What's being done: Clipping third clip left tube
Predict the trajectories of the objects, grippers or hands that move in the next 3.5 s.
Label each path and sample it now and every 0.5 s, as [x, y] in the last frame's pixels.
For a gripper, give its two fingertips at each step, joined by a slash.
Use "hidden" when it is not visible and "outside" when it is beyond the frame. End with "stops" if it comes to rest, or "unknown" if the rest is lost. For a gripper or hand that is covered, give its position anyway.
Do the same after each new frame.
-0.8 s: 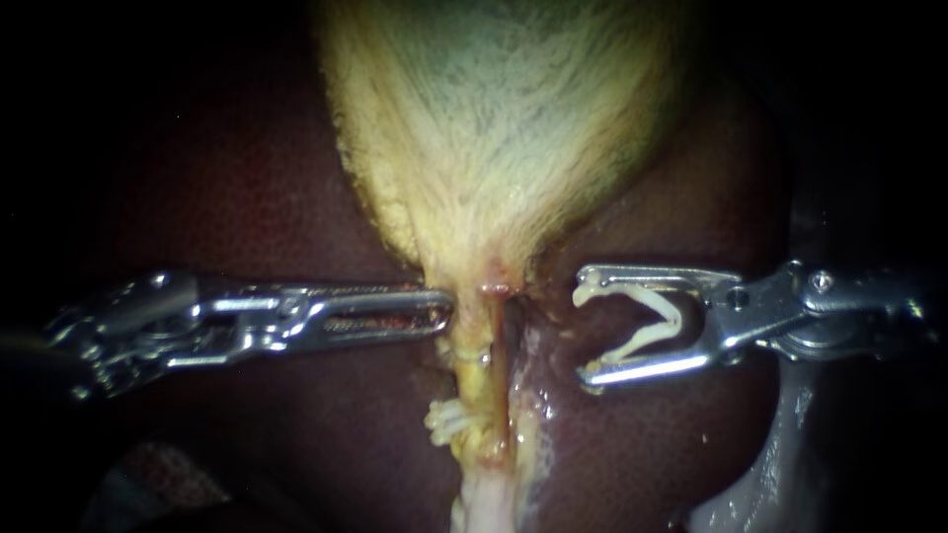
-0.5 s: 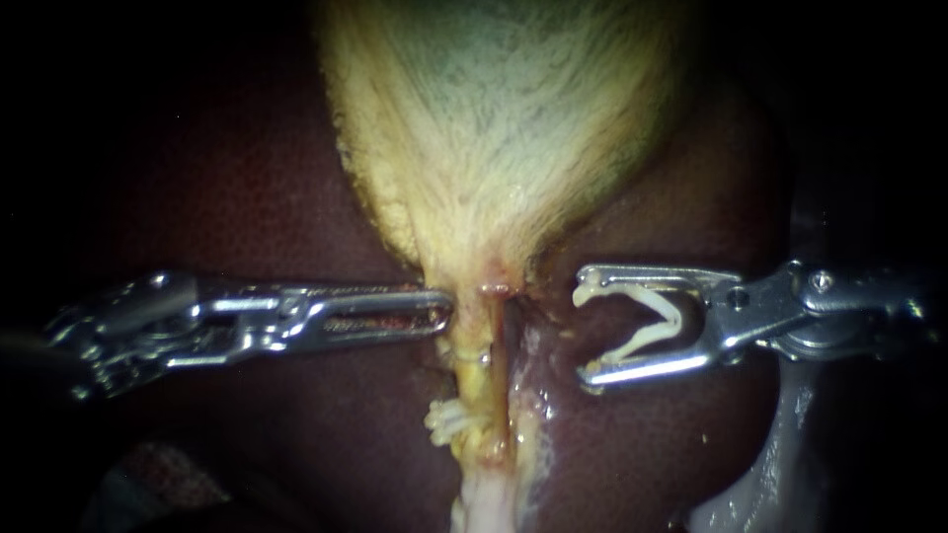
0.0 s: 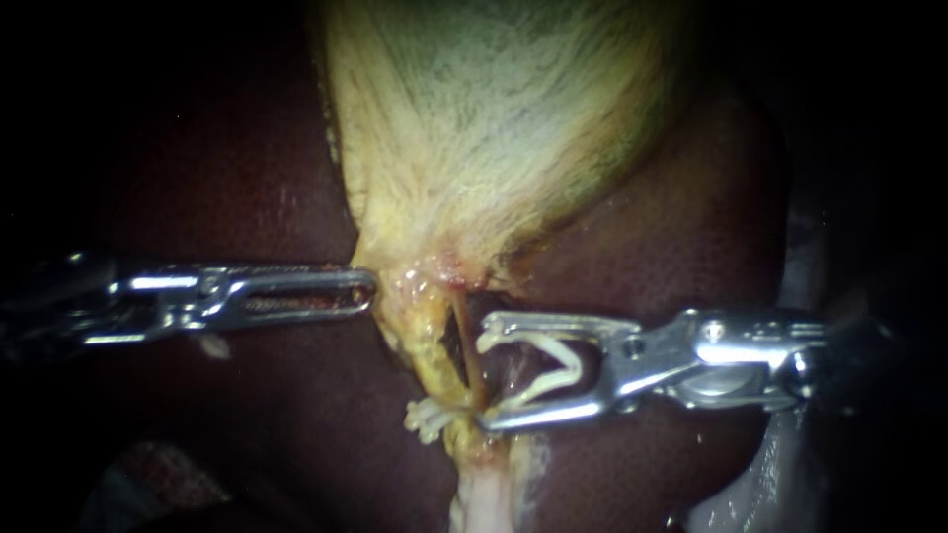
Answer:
white surgical clip: [533, 364] [508, 362] [481, 364] [454, 389] [436, 406] [432, 388] [430, 371] [427, 364]
left gripper: [376, 284]/[373, 298] [373, 289]/[371, 302] [373, 293]/[372, 305] [387, 293]/[385, 306] [395, 292]/[392, 306] stops
right gripper: [483, 321]/[481, 423] [463, 324]/[459, 414] [446, 329]/[436, 409] [427, 353]/[410, 430] [403, 371]/[395, 450] [397, 355]/[390, 429] [393, 340]/[383, 407] [389, 353]/[383, 386]

